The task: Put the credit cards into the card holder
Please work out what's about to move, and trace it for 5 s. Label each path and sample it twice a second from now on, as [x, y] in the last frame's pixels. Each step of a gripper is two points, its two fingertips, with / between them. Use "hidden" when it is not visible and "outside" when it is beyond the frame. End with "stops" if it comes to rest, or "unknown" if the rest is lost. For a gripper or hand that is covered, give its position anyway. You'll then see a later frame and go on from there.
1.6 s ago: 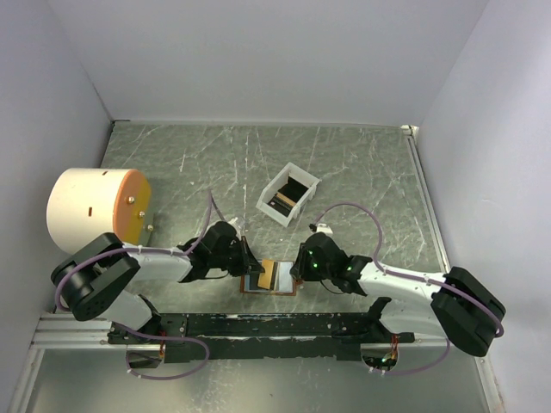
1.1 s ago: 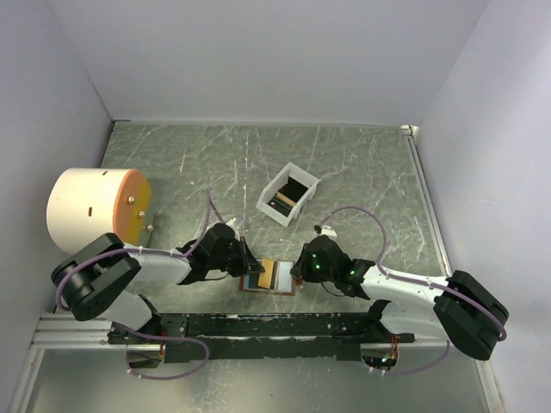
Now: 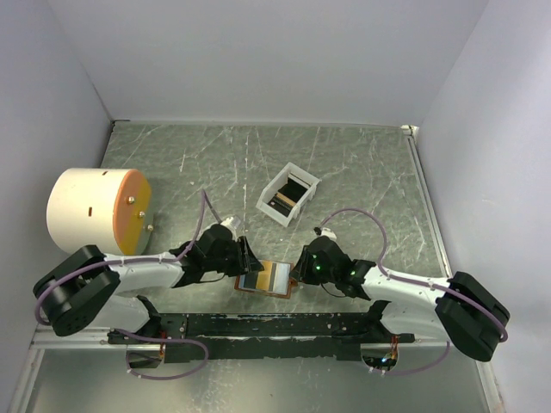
gold credit card: [268, 276] [271, 277] [273, 278] [274, 278] [274, 278] [276, 278] stops
robot's left gripper: [254, 270]/[263, 268] [261, 272]/[269, 270] [267, 276]/[275, 274] [267, 275]/[276, 274] [263, 273]/[273, 272] [267, 274]/[276, 273] [269, 274]/[278, 273] [270, 274]/[279, 272] [263, 266]/[274, 264] [239, 267]/[252, 265] [244, 270]/[256, 268]
robot's right gripper: [290, 274]/[295, 275] [290, 274]/[294, 275] [289, 274]/[293, 275] [289, 273]/[293, 274] [289, 274]/[294, 274] [289, 274]/[294, 274] [289, 273]/[294, 274] [288, 272]/[293, 273] [292, 267]/[298, 267] [281, 267]/[286, 267] [277, 270]/[282, 270]

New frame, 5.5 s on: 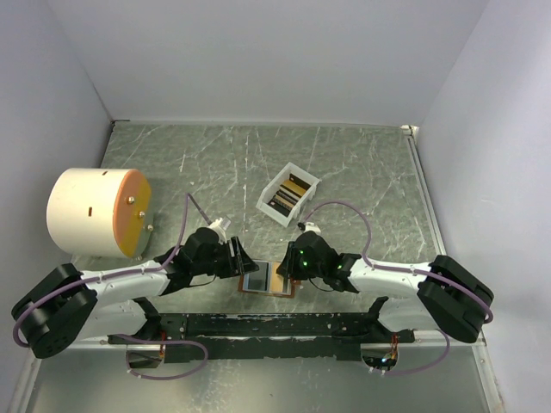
robot's left gripper: [246, 269]/[257, 266] [246, 270]/[258, 268] [251, 270]/[262, 267] [256, 271]/[266, 268] [261, 269]/[270, 265] [270, 268]/[278, 265] [280, 267]/[289, 264] [283, 265]/[292, 264] [252, 242]/[267, 244] [213, 237]/[231, 240] [203, 234]/[221, 238]
robot's right gripper: [277, 271]/[282, 271] [278, 271]/[282, 271] [278, 271]/[282, 271] [278, 271]/[282, 271] [278, 271]/[282, 271] [280, 270]/[284, 270] [290, 265]/[294, 265] [302, 259]/[308, 260] [292, 224]/[302, 222] [281, 188]/[292, 183] [281, 189]/[290, 183]

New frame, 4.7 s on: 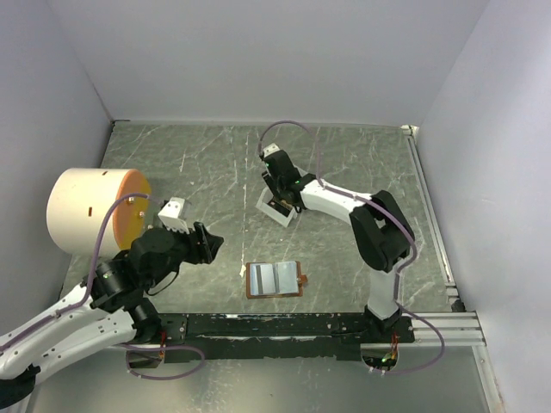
robot's left gripper: [204, 234]/[223, 237] [202, 235]/[221, 238] [201, 235]/[220, 238] [202, 235]/[220, 239] [202, 236]/[221, 239] [204, 239]/[223, 242] [206, 242]/[224, 245] [206, 243]/[225, 246] stops
robot's right gripper: [280, 191]/[290, 185] [282, 190]/[291, 184] [281, 190]/[286, 187] [291, 184]/[293, 183] [292, 183]/[295, 181] [296, 180]/[300, 178] [299, 180]/[308, 176] [301, 182]/[311, 176] [302, 181]/[313, 173] stops

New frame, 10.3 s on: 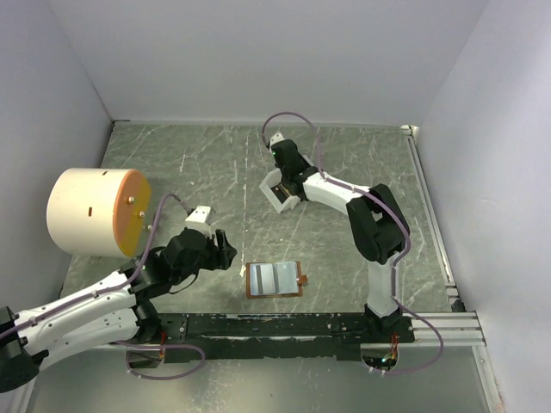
white card tray: [288, 184] [288, 184] [288, 184] [288, 184] [288, 184] [288, 184] [285, 190] [280, 201] stops
silver card with black stripe: hidden hidden [293, 183] [293, 183] [293, 183] [293, 183] [288, 190] [279, 202] stops
robot's left gripper: [218, 247]/[236, 250] [226, 245]/[241, 244] [237, 241]/[249, 240] [236, 232]/[249, 232] [252, 169]/[264, 173] [265, 175]/[274, 183] [265, 186]/[266, 187] [256, 203]/[258, 205] [233, 176]/[248, 182] [198, 185]/[219, 191] [186, 199]/[208, 208]
robot's right gripper: [305, 167]/[306, 167] [301, 166]/[302, 166] [294, 169]/[295, 169] [292, 180]/[299, 177] [302, 177]/[311, 175] [308, 183]/[317, 182] [305, 186]/[314, 184] [287, 195]/[299, 189] [277, 198]/[288, 186] [274, 204]/[284, 189] [274, 208]/[284, 191]

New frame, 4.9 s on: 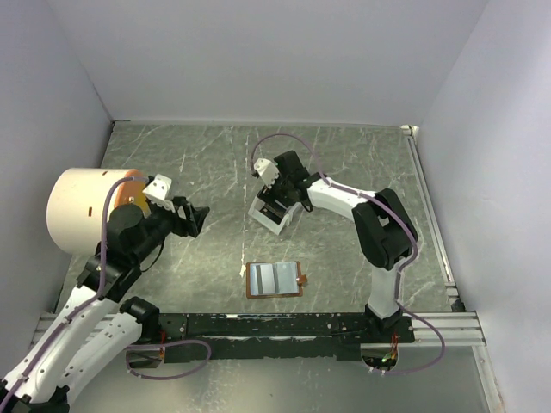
silver card with black stripe: [278, 202] [278, 202] [279, 196] [280, 192] [279, 181] [265, 206] [261, 213] [260, 218] [258, 225] [254, 242] [258, 265]
robot's left gripper: [185, 198]/[207, 207] [187, 202]/[208, 211] [188, 203]/[209, 212] [192, 205]/[211, 213] [217, 213]/[229, 215] [224, 209]/[230, 209] [236, 207]/[238, 205] [242, 210]/[241, 208] [244, 213]/[244, 213] [242, 229]/[242, 229] [249, 254]/[249, 254]
robot's right gripper: [274, 207]/[285, 191] [275, 207]/[282, 195] [278, 201]/[280, 197] [280, 197]/[281, 197] [275, 185]/[275, 185] [258, 206]/[258, 206] [258, 211]/[258, 211] [254, 214]/[254, 214] [251, 219]/[252, 220] [268, 224]/[278, 226] [292, 258]/[301, 259]

